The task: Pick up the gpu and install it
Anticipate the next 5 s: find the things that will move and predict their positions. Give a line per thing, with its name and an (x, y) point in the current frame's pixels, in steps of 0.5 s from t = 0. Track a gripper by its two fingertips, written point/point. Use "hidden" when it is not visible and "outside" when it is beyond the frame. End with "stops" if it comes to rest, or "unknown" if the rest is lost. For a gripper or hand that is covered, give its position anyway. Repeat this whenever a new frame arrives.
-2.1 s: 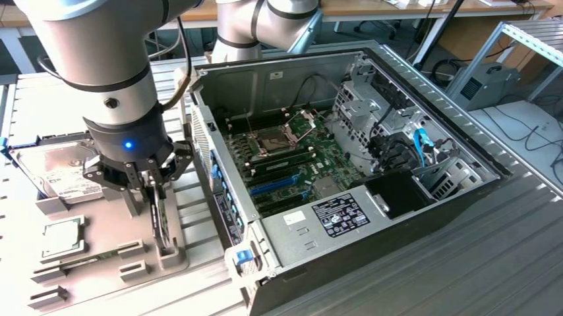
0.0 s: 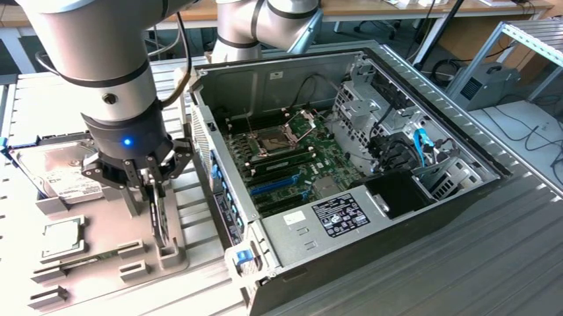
gripper: (161, 194)/(150, 196) (161, 193)/(150, 196) (161, 192)/(150, 195) (161, 192)/(150, 194) (161, 192)/(149, 194) (160, 188)/(148, 190) (159, 186)/(148, 189) stops

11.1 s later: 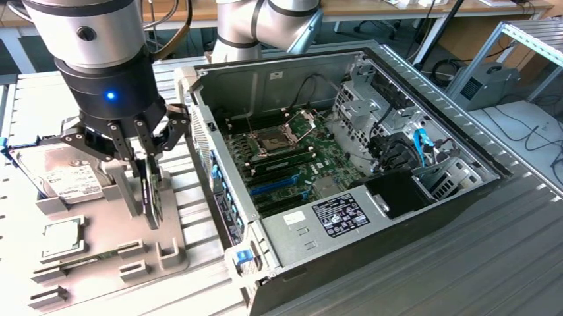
graphics card: (150, 192) (150, 191) (148, 186) (148, 185) (148, 184) stops
gripper: (154, 170)/(142, 173) (154, 168)/(141, 171) (152, 163)/(139, 165) (152, 162)/(139, 165) stops

